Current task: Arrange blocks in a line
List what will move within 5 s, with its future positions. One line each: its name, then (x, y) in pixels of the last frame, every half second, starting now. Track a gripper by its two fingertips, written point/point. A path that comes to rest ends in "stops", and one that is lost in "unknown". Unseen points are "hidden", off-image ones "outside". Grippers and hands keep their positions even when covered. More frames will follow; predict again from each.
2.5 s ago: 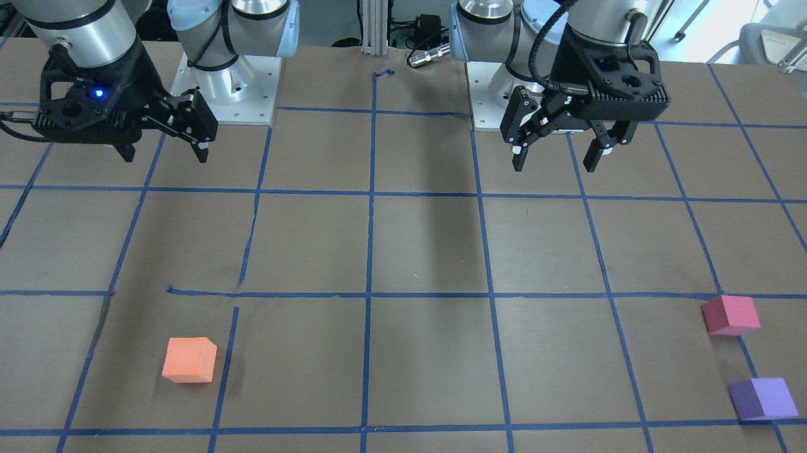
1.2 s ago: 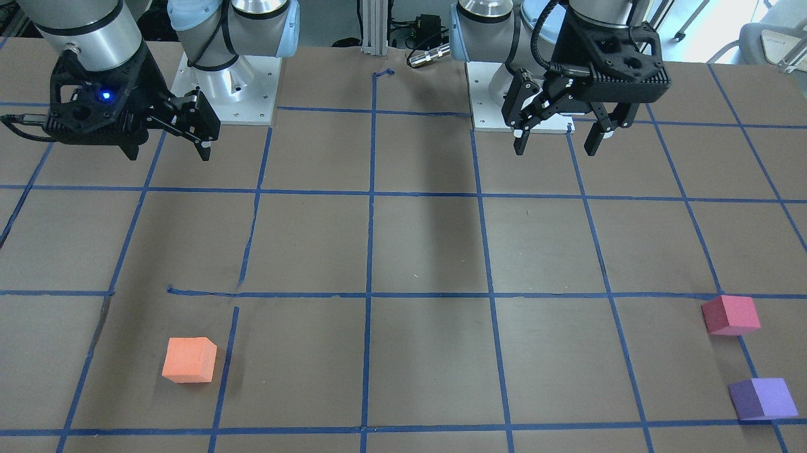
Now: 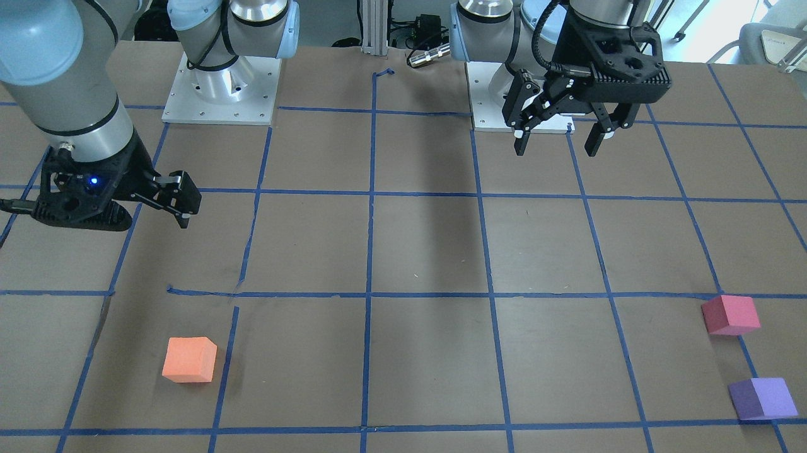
orange block: (189, 360) (189, 360) (189, 360) (194, 362) (203, 367) (212, 371) (270, 365) (342, 356) (392, 350) stops
robot's left gripper: (585, 153)/(521, 153) (585, 157)/(521, 156) (587, 157)/(523, 156) (588, 157)/(524, 157) (587, 156)/(523, 155) (587, 155)/(523, 154) (587, 154)/(523, 154) (584, 156)/(520, 156) (582, 155)/(519, 155) (572, 167)/(511, 168) (553, 240)/(494, 242)
robot's right gripper: (184, 220)/(119, 215) (196, 311)/(135, 308) (206, 357)/(151, 355) (216, 366)/(166, 364) (212, 367)/(176, 366) (221, 376)/(187, 375) (302, 373)/(269, 372) (392, 357)/(361, 356) (410, 352)/(372, 351) (409, 332)/(357, 331) (351, 290)/(290, 288)

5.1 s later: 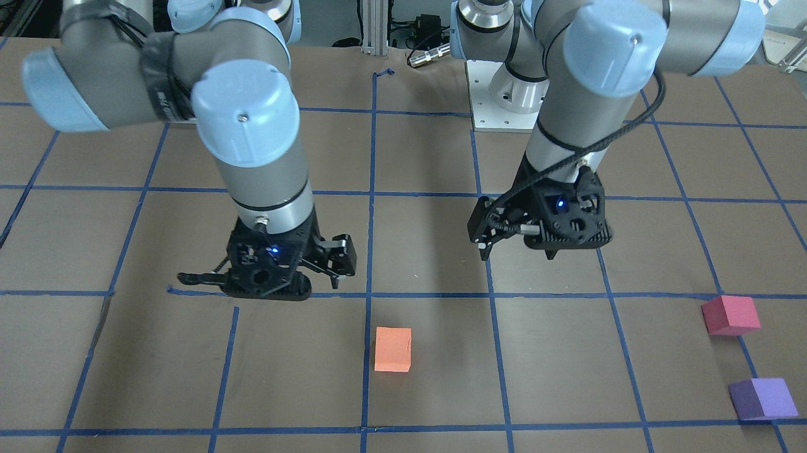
orange block: (392, 350) (392, 350) (392, 350) (392, 350) (392, 350) (392, 350) (392, 350) (460, 351) (561, 352) (649, 354) (693, 353)
robot's left gripper: (544, 254)/(485, 255) (484, 312)/(427, 313) (457, 342)/(402, 343) (441, 353)/(388, 353) (422, 352)/(371, 350) (415, 354)/(370, 351) (413, 354)/(373, 351) (435, 354)/(407, 354) (547, 359)/(520, 363) (683, 352)/(655, 354) (759, 359)/(734, 360)
robot's right gripper: (332, 281)/(270, 278) (273, 232)/(209, 231) (238, 221)/(171, 216) (223, 201)/(155, 195) (239, 193)/(172, 194) (227, 191)/(160, 192) (225, 184)/(159, 184) stops

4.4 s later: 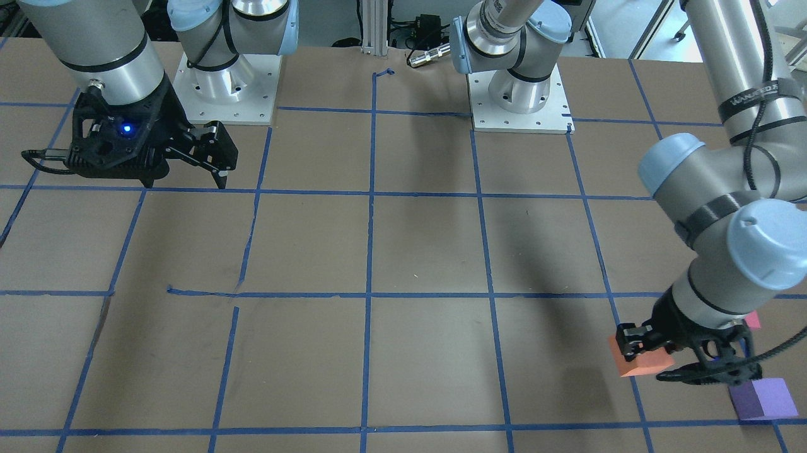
orange block: (641, 354) (684, 353) (728, 353) (759, 352) (753, 349) (745, 350) stops
robot's left gripper: (657, 353)/(629, 355) (750, 359)/(724, 361) (773, 357)/(750, 358) (775, 355)/(751, 354) (770, 351)/(746, 351) (759, 353)/(736, 353) (754, 355)/(731, 355) (766, 352)/(725, 352) (773, 353)/(730, 353) (776, 355)/(735, 354) (802, 324)/(756, 323)

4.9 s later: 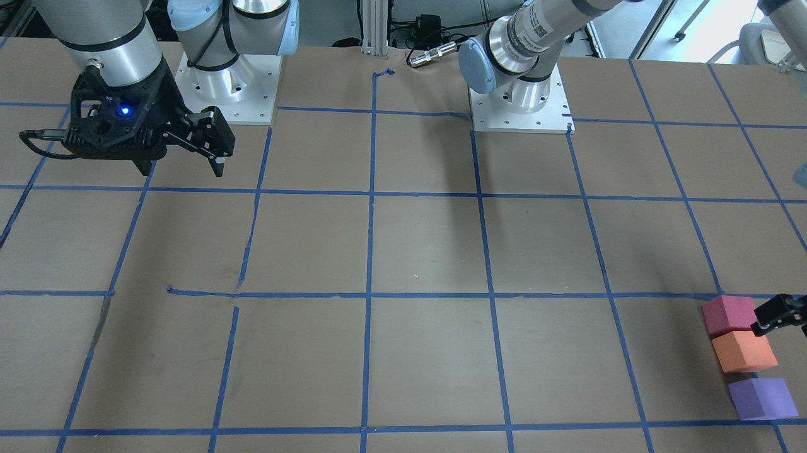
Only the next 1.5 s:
robot's left gripper: (799, 333)/(753, 331) (794, 234)/(743, 234) (641, 201)/(581, 209) (545, 181)/(484, 186)

